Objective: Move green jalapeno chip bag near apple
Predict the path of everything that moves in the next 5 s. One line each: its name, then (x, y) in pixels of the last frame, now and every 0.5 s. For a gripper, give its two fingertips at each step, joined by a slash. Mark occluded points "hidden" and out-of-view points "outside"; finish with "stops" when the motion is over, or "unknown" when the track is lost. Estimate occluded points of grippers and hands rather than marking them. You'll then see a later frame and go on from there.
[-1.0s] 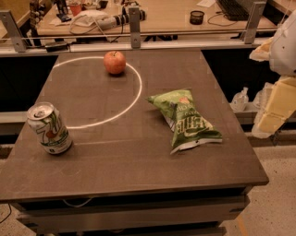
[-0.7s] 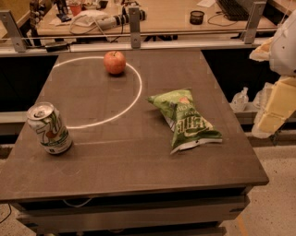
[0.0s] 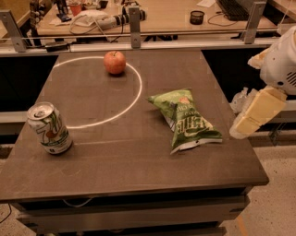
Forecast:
green jalapeno chip bag: (185, 119) (185, 119) (185, 119) (185, 119) (185, 119) (182, 119) (179, 118) (180, 113) (192, 101) (198, 87) (191, 73)
robot gripper: (235, 134)/(250, 63) (217, 135)/(240, 71) (199, 134)/(226, 77) (190, 139)/(215, 84) (180, 145)/(204, 90) (179, 141)/(196, 99) (177, 138)/(189, 108) (180, 127)/(189, 108) (193, 108)/(200, 96) (199, 91)/(206, 80) (191, 75)/(197, 66)

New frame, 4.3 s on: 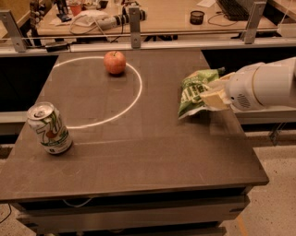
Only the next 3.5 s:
green jalapeno chip bag: (201, 92) (194, 77) (187, 63) (177, 52) (162, 53) (149, 58) (140, 63) (135, 67)
robot gripper: (202, 96)/(209, 85) (194, 80)/(200, 71) (186, 65)/(191, 57) (176, 53)/(180, 46) (161, 54)/(166, 47) (149, 58)/(153, 51) (141, 63)/(145, 56) (135, 66)/(139, 59)

